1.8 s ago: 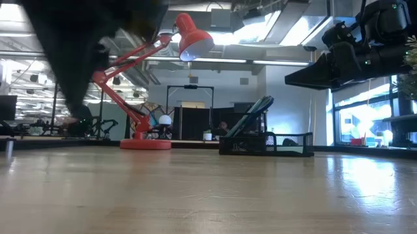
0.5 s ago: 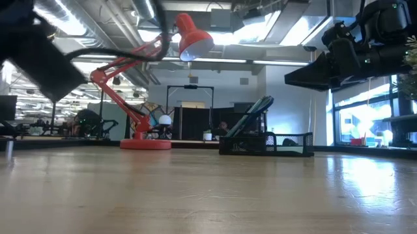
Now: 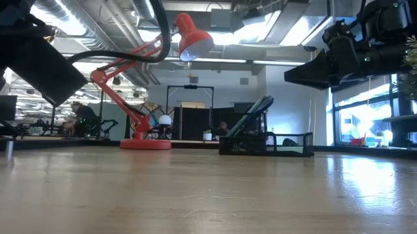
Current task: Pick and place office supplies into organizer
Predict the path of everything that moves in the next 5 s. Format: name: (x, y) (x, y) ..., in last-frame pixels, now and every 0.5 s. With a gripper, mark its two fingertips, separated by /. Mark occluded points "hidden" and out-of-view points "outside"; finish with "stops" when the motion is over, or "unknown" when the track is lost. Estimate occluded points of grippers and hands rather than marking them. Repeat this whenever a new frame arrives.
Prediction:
robot's left gripper: outside outside outside outside outside outside (120, 124)/(121, 125) (230, 106)/(233, 106) (240, 125)/(243, 125) (235, 139)/(239, 140) (229, 124)/(236, 124)
robot's right gripper: (284, 74)/(284, 78) (284, 74)/(284, 78) (284, 74)/(284, 78) (284, 74)/(284, 78) (284, 74)/(284, 78) (284, 74)/(284, 78) (283, 60)/(283, 65) (283, 62)/(283, 67) (283, 68)/(283, 72) stops

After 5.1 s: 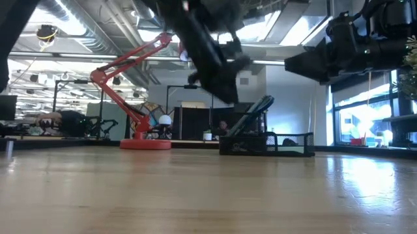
robot's left gripper: (230, 107)/(236, 107) (189, 62)/(194, 60) (148, 49)/(149, 45) (128, 51)/(129, 48) (115, 65)/(117, 63) (109, 67)/(112, 65) stops
robot's right gripper: (284, 61)/(284, 67) (300, 44)/(298, 50) (322, 44)/(320, 50) (326, 49)/(324, 55) (326, 49)/(324, 55) (326, 51)/(324, 56) (320, 59)/(319, 64) (320, 63)/(318, 67) stops

